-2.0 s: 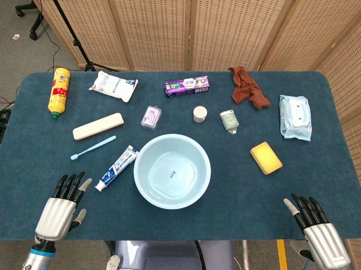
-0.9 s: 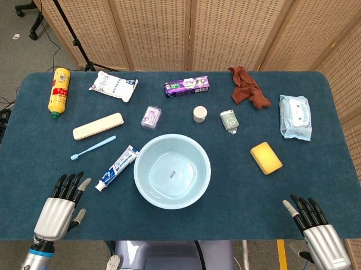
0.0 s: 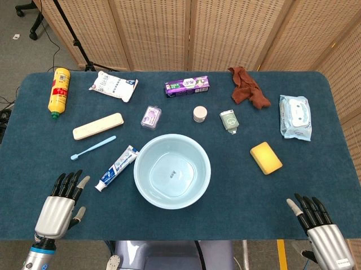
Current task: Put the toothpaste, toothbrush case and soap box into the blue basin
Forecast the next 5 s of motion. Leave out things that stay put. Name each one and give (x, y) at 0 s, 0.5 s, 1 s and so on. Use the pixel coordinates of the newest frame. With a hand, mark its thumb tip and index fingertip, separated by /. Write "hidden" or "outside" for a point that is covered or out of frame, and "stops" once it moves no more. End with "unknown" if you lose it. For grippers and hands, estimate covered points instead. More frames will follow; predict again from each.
blue and white toothpaste tube: (117, 168) (117, 168) (117, 168) (117, 168) (117, 168) (117, 169) (119, 173) (119, 174) (117, 172) (106, 166) (98, 156)
left robot hand: (84, 208)/(89, 177) (83, 199)/(85, 168) (92, 191)/(91, 160) (104, 189)/(102, 159) (114, 185)/(113, 157) (117, 185)/(116, 159) (118, 184)/(118, 164) (117, 183)/(117, 165) (114, 180)/(114, 163) (102, 174)/(102, 157) (93, 166)/(93, 148)

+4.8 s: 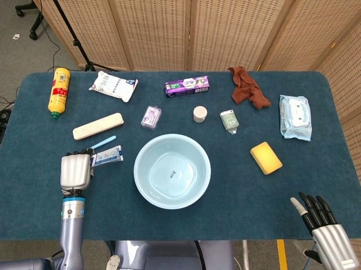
blue and white toothpaste tube: (96, 160) (101, 151) (121, 151) (146, 158) (168, 170) (172, 174) stops
left robot hand: (92, 169)/(92, 151) (95, 162)/(94, 142) (115, 162)/(116, 141) (139, 167)/(142, 146) (159, 177)/(165, 153) (154, 178)/(162, 147) (135, 174)/(143, 142) (114, 164)/(120, 132) (96, 151)/(99, 120) (91, 143)/(92, 112) (95, 140)/(94, 111)
right robot hand: (294, 241)/(292, 198) (294, 241)/(292, 198) (295, 241)/(293, 198) (297, 240)/(296, 197) (299, 239)/(300, 196) (299, 239)/(299, 196) (297, 240)/(297, 197) (296, 240)/(295, 197) (295, 239)/(293, 196) (295, 236)/(291, 194) (294, 234)/(291, 193)

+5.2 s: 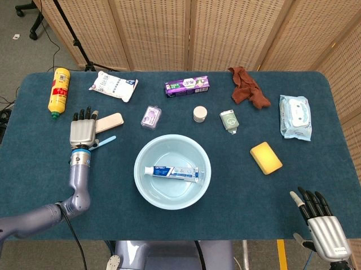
beige toothbrush case: (98, 126) (98, 126) (98, 126) (100, 127) (104, 126) (105, 125) (105, 121) (110, 115) (128, 118) (154, 138) (169, 162)
left robot hand: (97, 141)/(96, 111) (94, 139)/(93, 112) (93, 139)/(92, 115) (94, 138)/(93, 118) (97, 136)/(96, 116) (96, 134)/(96, 113) (94, 130)/(94, 109) (97, 125)/(97, 102) (113, 127)/(115, 103) (136, 144)/(142, 121) (150, 167)/(159, 143)

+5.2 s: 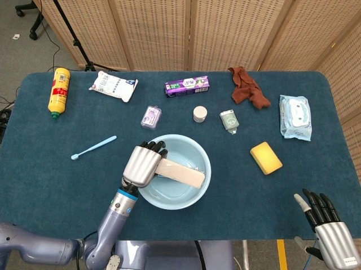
beige toothbrush case: (175, 172) (170, 174) stops
left robot hand: (156, 175)/(166, 152) (153, 173)/(162, 146) (145, 163)/(152, 132) (132, 151)/(137, 119) (130, 145)/(135, 114) (133, 139)/(138, 111) (140, 132)/(145, 104) (145, 130)/(151, 102) (147, 129)/(153, 103) (149, 129)/(155, 103) (151, 128)/(157, 103)
right robot hand: (296, 237)/(295, 195) (295, 238)/(294, 195) (294, 238)/(293, 196) (293, 239)/(291, 197) (293, 236)/(291, 194) (294, 233)/(292, 191) (297, 231)/(296, 189) (300, 228)/(300, 186) stops

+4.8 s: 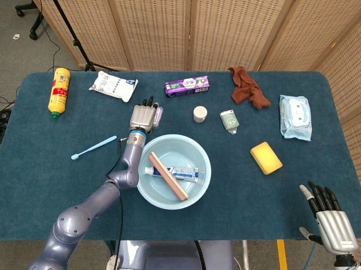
clear lilac soap box: (153, 116) (154, 115) (155, 108) (158, 104) (169, 118) (189, 156) (188, 174) (185, 176) (190, 179) stops
left robot hand: (151, 128)/(157, 103) (151, 127)/(157, 102) (151, 121)/(158, 93) (153, 118)/(162, 89) (161, 134)/(176, 100) (177, 171)/(200, 139) (176, 189)/(197, 159) (168, 190)/(188, 159) (151, 186)/(169, 154) (116, 175)/(130, 139) (92, 189)/(99, 153)
right robot hand: (301, 228)/(301, 186) (299, 229)/(299, 187) (298, 230)/(297, 189) (293, 234)/(291, 192) (290, 239)/(287, 197) (291, 244)/(288, 201) (292, 246)/(290, 202) (291, 247)/(289, 204) (291, 247)/(288, 204) (290, 246)/(286, 204) (289, 245)/(284, 203)

